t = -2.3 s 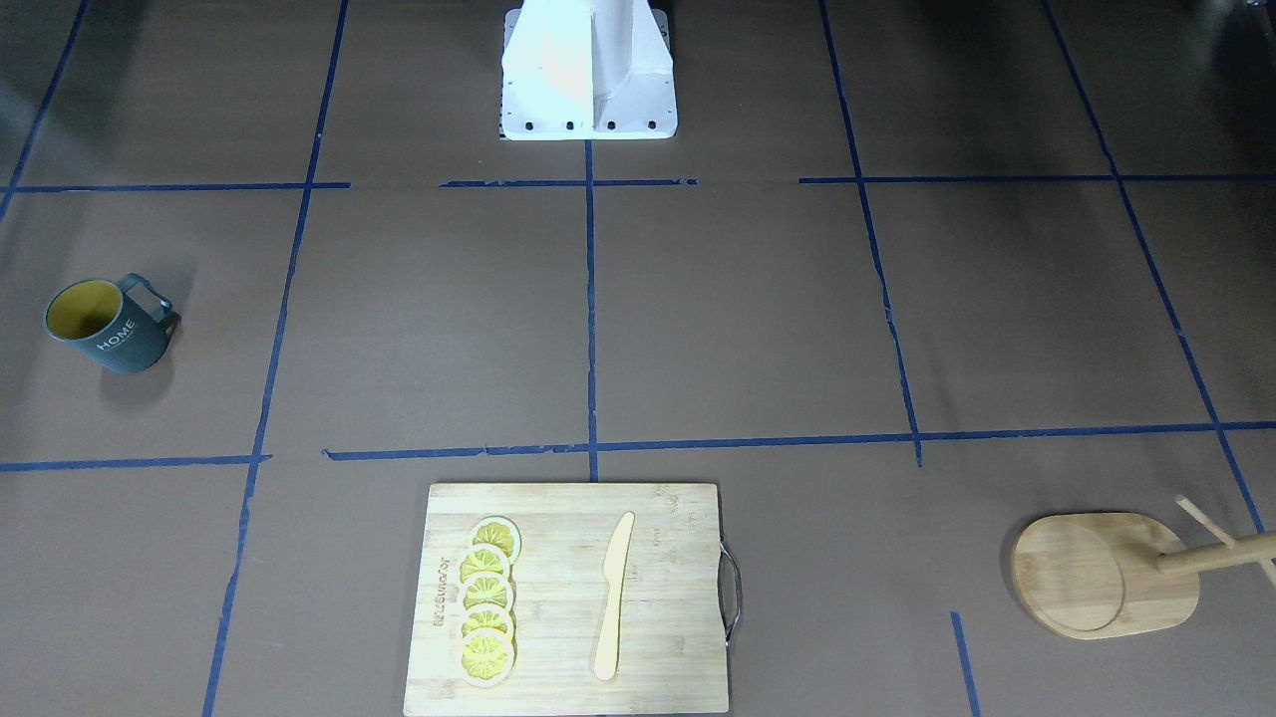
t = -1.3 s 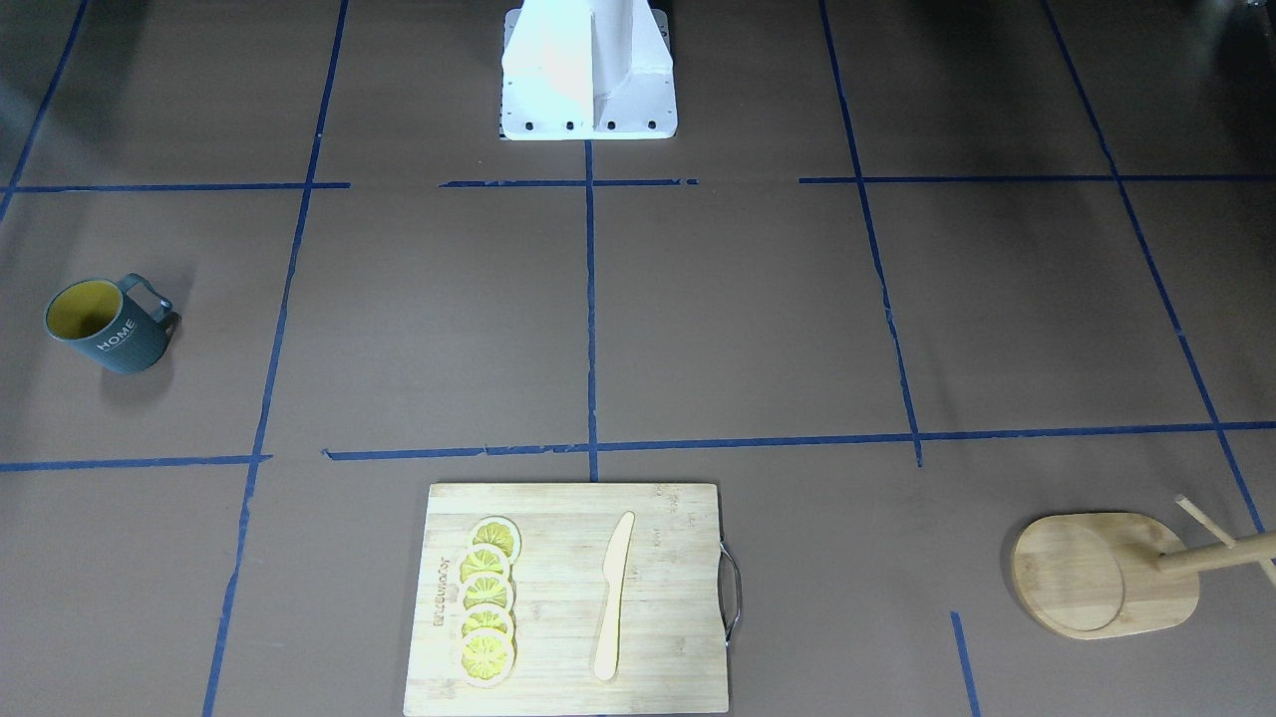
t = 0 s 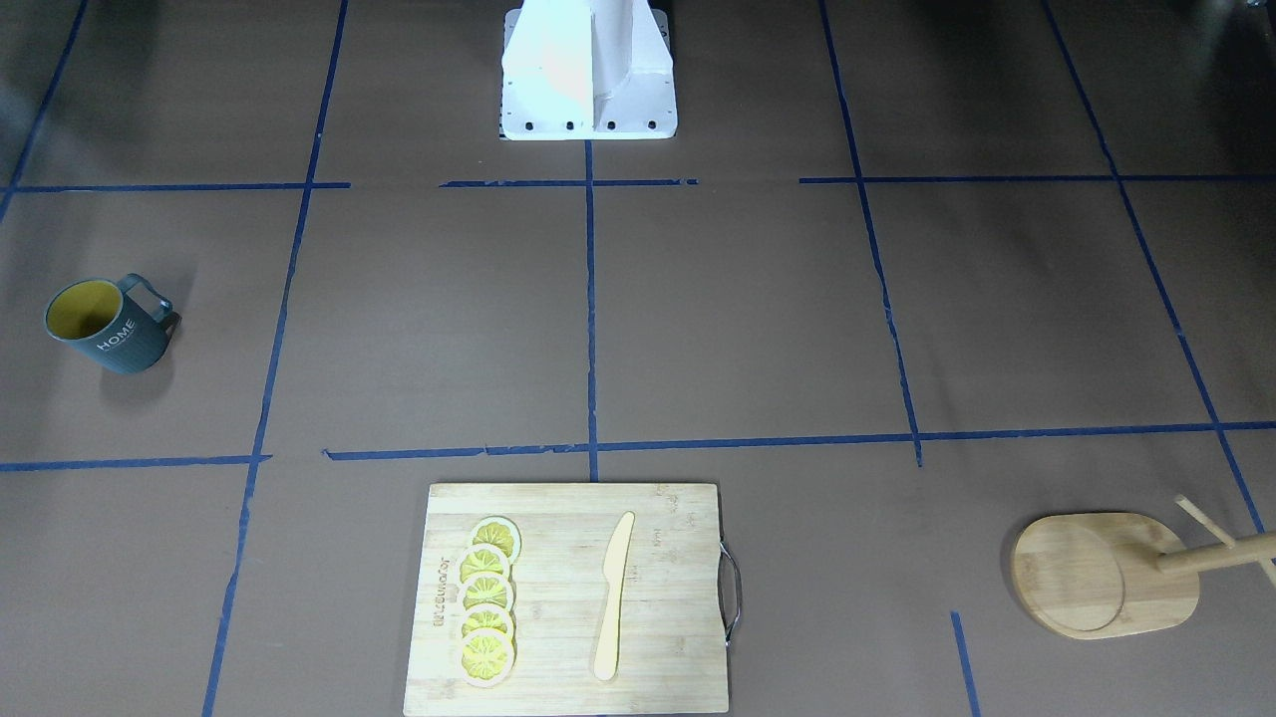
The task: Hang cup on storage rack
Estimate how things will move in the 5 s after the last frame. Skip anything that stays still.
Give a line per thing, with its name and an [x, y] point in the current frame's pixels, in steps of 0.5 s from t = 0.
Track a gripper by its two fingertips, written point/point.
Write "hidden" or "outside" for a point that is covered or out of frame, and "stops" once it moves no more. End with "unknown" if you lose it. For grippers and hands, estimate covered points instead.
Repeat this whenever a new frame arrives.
blue mug with yellow interior: [110, 325] [110, 325] [110, 325] [110, 325] [110, 325] [112, 322] [117, 315] [139, 309] [302, 312] [464, 315] [555, 320]
robot's left gripper: outside outside outside/[1245, 298] outside/[1244, 297] outside/[1242, 290] stops
robot's right gripper: outside outside outside [62, 302]/outside [79, 318]/[6, 315] [85, 325]/[19, 322] [75, 325]/[59, 324] [79, 305]/[75, 305] [216, 309]/[212, 309] [431, 295]/[427, 294] [537, 309]/[534, 309]

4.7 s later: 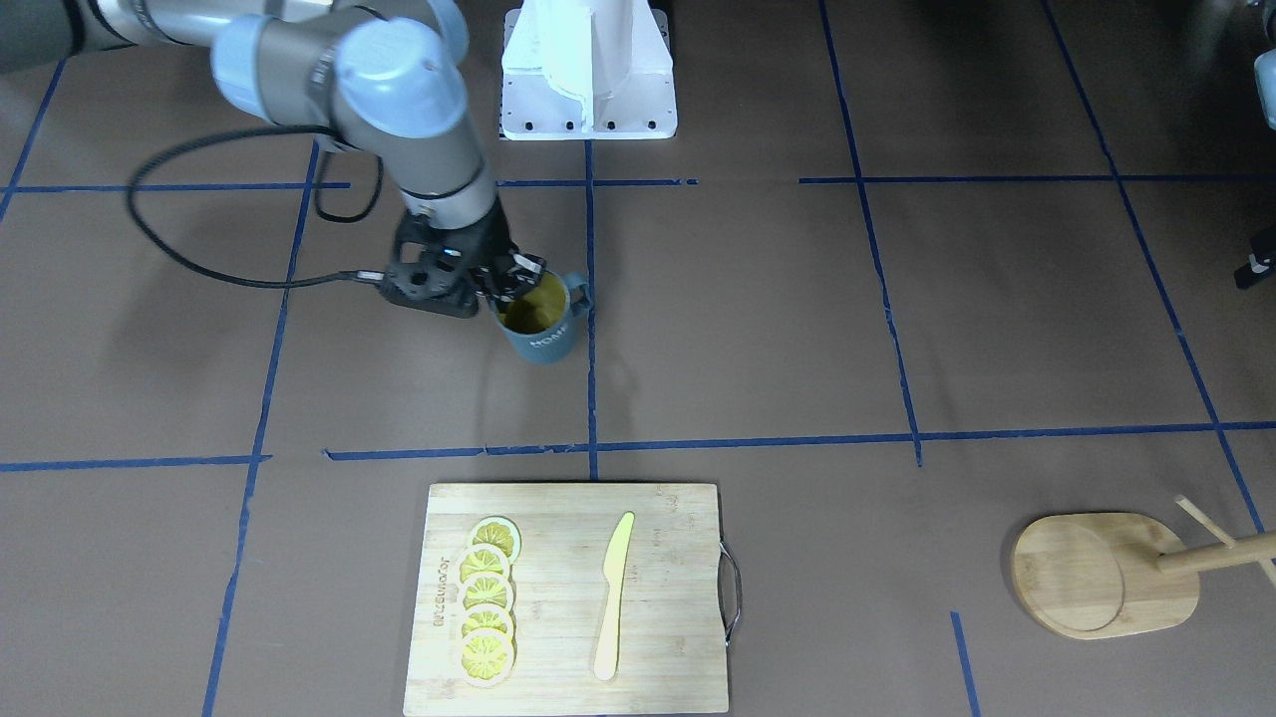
blue mug with yellow interior: [542, 317] [567, 323] [591, 329] [600, 330] stops
robot's left gripper: outside/[1238, 284] outside/[1238, 284] outside/[1238, 284] outside/[1238, 284] outside/[1227, 281] [1171, 281]/[1094, 243] [927, 265]/[863, 211] [774, 277]/[724, 219] [709, 295]/[666, 240] [671, 306]/[630, 254] [658, 334]/[619, 282]
robot's right gripper: [501, 304]/[498, 303] [547, 312]/[544, 311] [557, 312]/[554, 311] [577, 309]/[561, 303] [603, 309]/[538, 285] [537, 310]/[464, 285] [399, 321]/[319, 305] [279, 339]/[189, 336] [211, 341]/[116, 345] [197, 345]/[102, 349] [197, 345]/[102, 349]

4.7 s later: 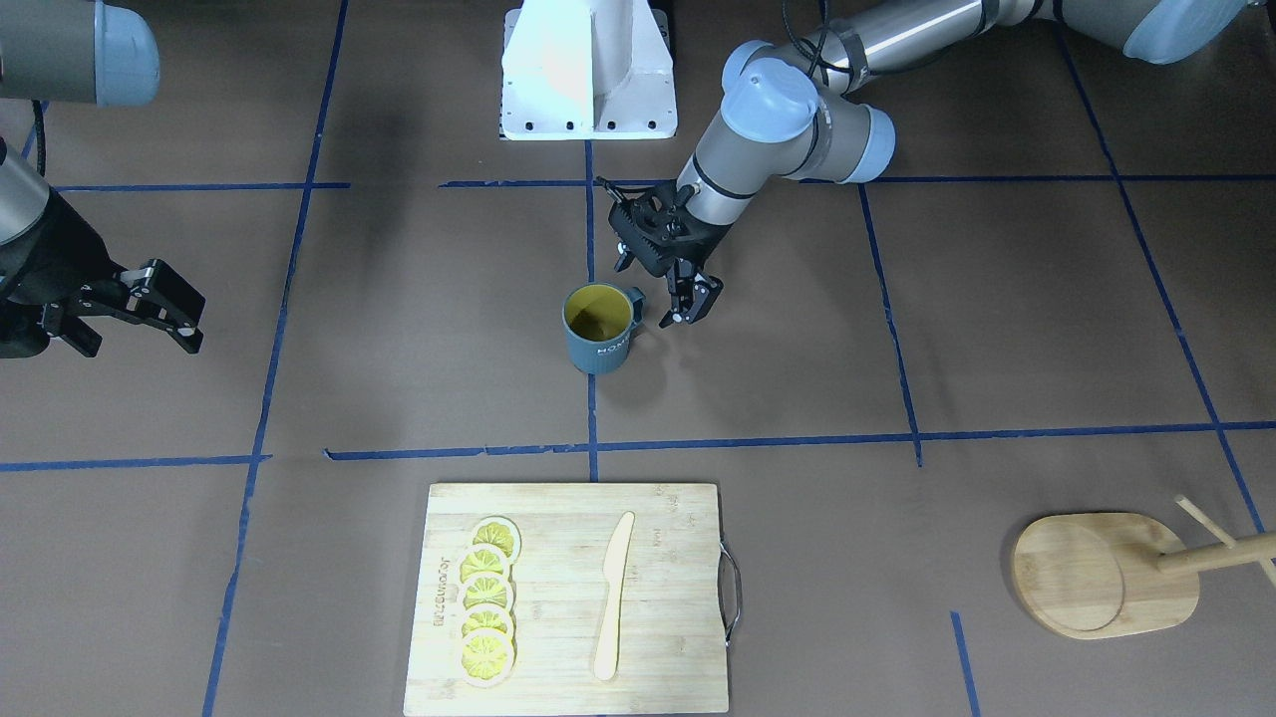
blue mug with yellow interior: [602, 329] [603, 329] [604, 330] [620, 347] [668, 379] [787, 432] [914, 492] [1046, 557] [1179, 622] [1231, 641] [1245, 638]
robot's left gripper: [662, 323]/[621, 271] [656, 333]/[618, 282] [644, 324]/[620, 293] [631, 314]/[621, 302] [679, 361]/[665, 350] [762, 394]/[747, 387] [861, 430]/[853, 430] [958, 491]/[965, 495] [1107, 569]/[1130, 577] [1232, 616]/[1265, 625] [1260, 608]/outside
robot's right gripper: [197, 345]/[102, 349] [197, 345]/[102, 349] [197, 345]/[101, 349] [191, 345]/[95, 349] [113, 343]/[12, 351] outside outside outside stops

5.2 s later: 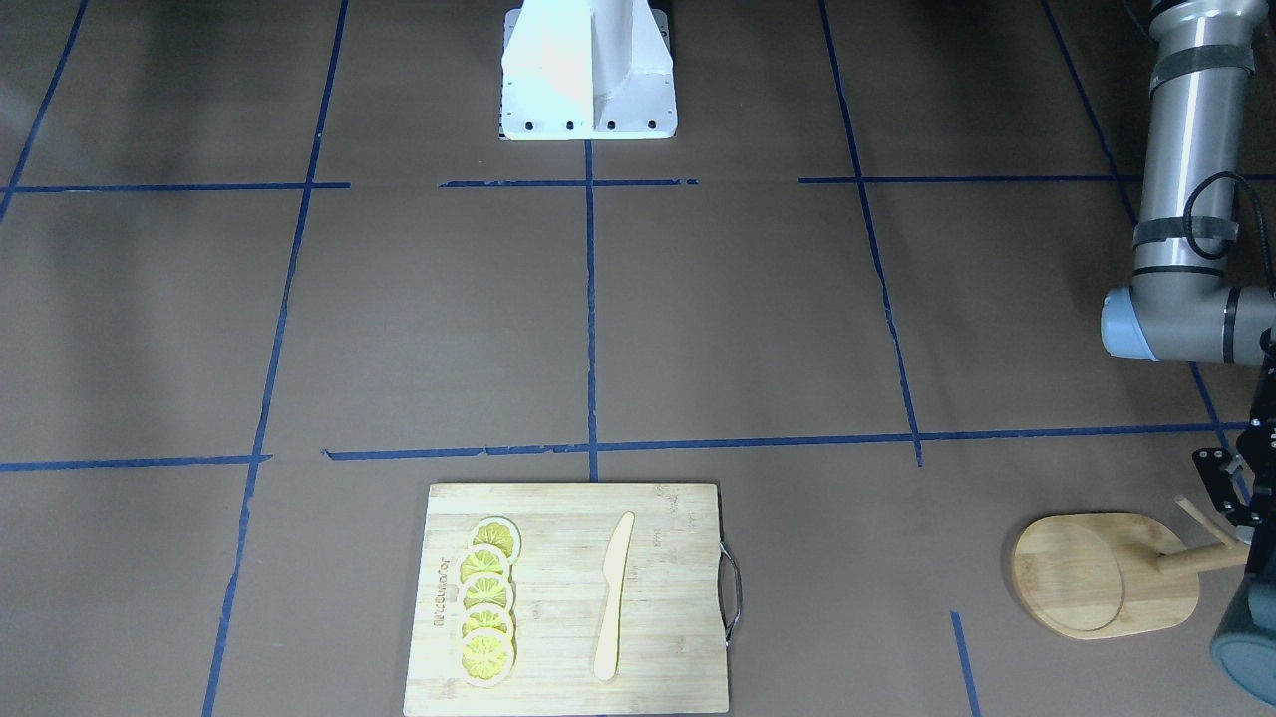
blue mug with yellow interior: [1250, 637] [1250, 630] [1259, 625] [1261, 606] [1261, 581] [1259, 561] [1258, 554] [1258, 556] [1258, 558] hidden hidden
robot's left gripper: [1253, 589]/outside [1250, 572]/outside [1274, 583]/outside [1274, 576]/outside outside outside outside [1273, 518]/outside [1274, 521]/outside outside outside

